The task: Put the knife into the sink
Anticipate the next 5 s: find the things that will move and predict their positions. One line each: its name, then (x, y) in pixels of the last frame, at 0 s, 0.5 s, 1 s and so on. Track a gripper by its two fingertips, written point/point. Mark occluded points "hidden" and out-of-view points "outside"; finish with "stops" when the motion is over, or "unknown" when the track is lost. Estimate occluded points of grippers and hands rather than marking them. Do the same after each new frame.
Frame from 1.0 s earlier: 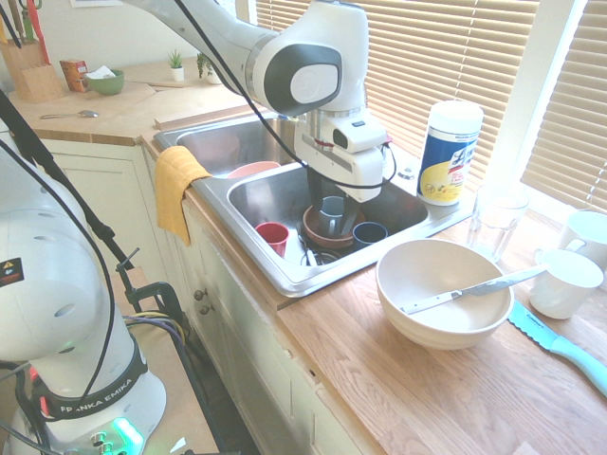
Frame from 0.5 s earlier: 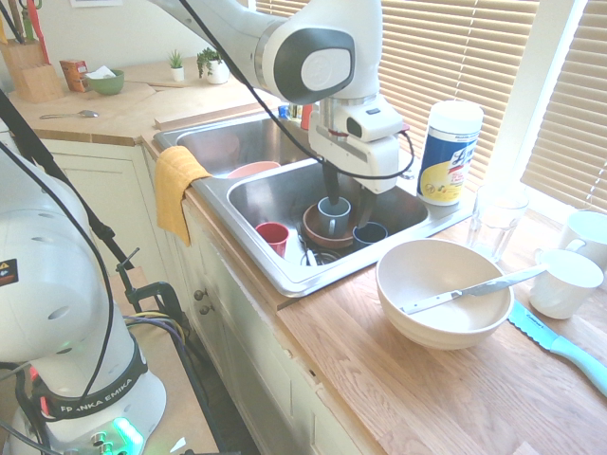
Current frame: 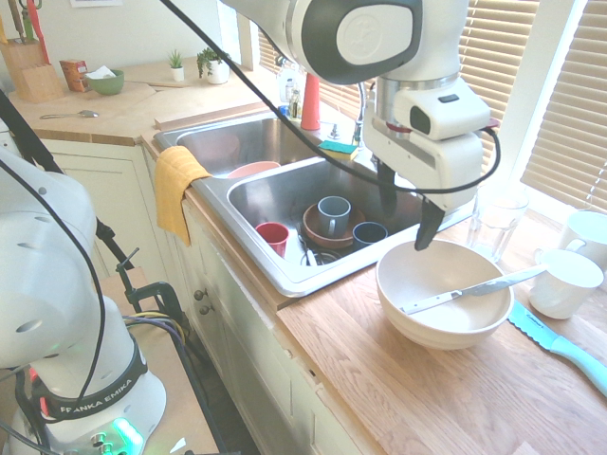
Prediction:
white-handled knife: (474, 289) (474, 289) (474, 289) (474, 289) (473, 282) (459, 223) (436, 173) (361, 151) (336, 183) (334, 207) (333, 231)
gripper: (422, 243)/(392, 213) (436, 314)/(410, 277) (444, 324)/(417, 287) (445, 323)/(421, 290) (434, 312)/(423, 297) (435, 300)/(432, 296) (402, 190)/(399, 187) (341, 173)/(338, 172) (319, 205)/(317, 203) (315, 235)/(313, 234) (313, 252)/(311, 251)

